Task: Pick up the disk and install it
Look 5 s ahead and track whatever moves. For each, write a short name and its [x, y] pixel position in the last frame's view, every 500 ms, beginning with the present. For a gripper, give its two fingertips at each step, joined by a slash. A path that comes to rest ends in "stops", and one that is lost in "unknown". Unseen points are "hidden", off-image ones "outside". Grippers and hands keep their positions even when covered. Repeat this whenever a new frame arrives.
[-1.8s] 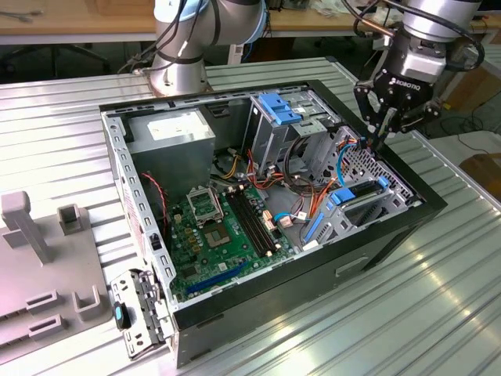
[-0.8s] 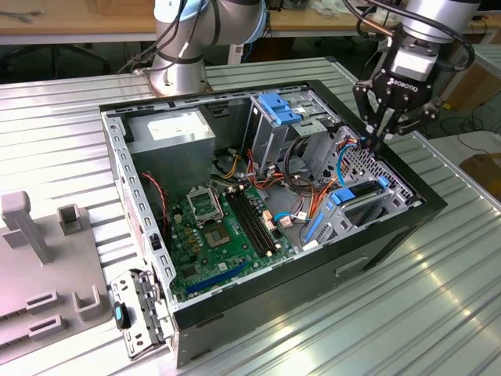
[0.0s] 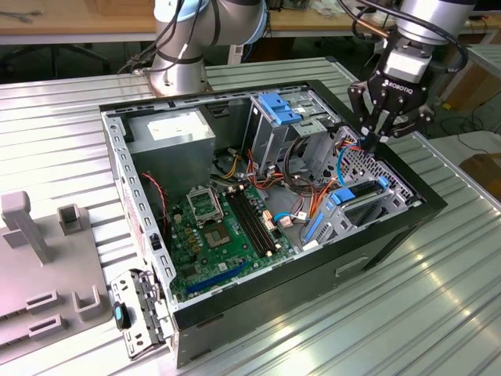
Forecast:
black SATA power connector with red and orange wires: [367, 149] [369, 151] [371, 152] [371, 154] [369, 154] [368, 155] [366, 156] [366, 158] stops
gripper: [369, 145]/[373, 147] [370, 146]/[374, 148] [371, 149]/[375, 150] [371, 149]/[375, 151] [370, 150]/[374, 152] [369, 152]/[373, 154] [368, 152]/[371, 155] [366, 154]/[369, 156] [369, 159]/[372, 161] stops

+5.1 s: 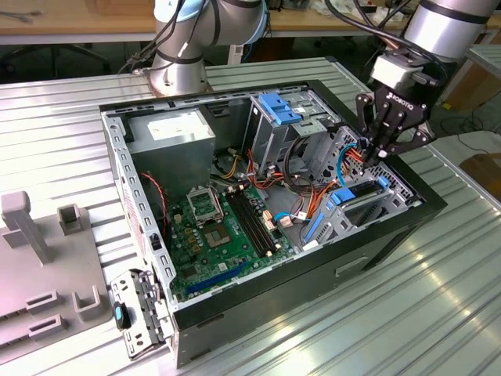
black SATA power connector with red and orange wires: [367, 162] [370, 165] [371, 167] [369, 170] [368, 173] [368, 174] stops
gripper: [371, 159]/[374, 161] [373, 161]/[377, 164] [375, 164]/[379, 166] [374, 166]/[377, 168] [372, 168]/[375, 171] [370, 170]/[373, 173] [372, 173]/[375, 175] stops

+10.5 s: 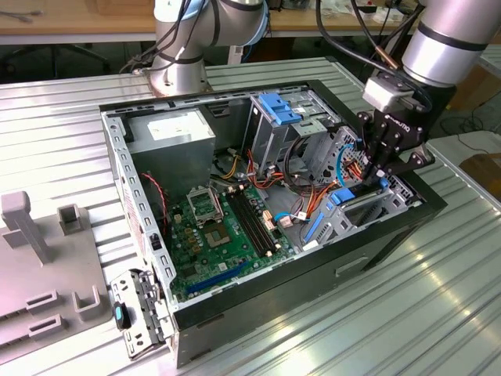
gripper: [368, 175]/[373, 180] [371, 169]/[377, 175] [374, 172]/[374, 172] [374, 172]/[374, 172] [383, 158]/[383, 159] [379, 147]/[380, 147] [371, 141]/[371, 141] [362, 132]/[363, 132] [362, 132]/[375, 141] [359, 132]/[376, 141] [353, 131]/[368, 140]

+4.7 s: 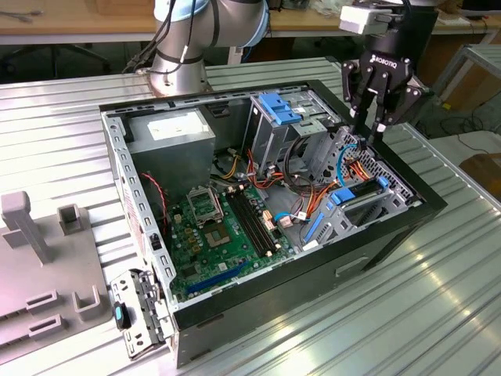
blue SATA data cable plug: [362, 145] [362, 145] [362, 145] [362, 146] [364, 152] [365, 157] [365, 162] [364, 167] [363, 171] [361, 175] [360, 176]
gripper: [356, 132]/[372, 141] [353, 132]/[369, 141] [359, 138]/[369, 143] [365, 142]/[368, 143] [368, 145]/[371, 147] [369, 153]/[372, 155] [370, 159]/[374, 162] [371, 165]/[375, 167] [369, 167]/[372, 169] [365, 171]/[368, 173] [365, 171]/[368, 174]

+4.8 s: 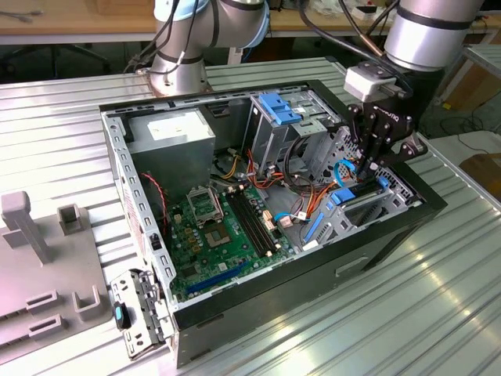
blue SATA data cable plug: [360, 176] [359, 177] [359, 179] [361, 181] [360, 182] [360, 183] stops

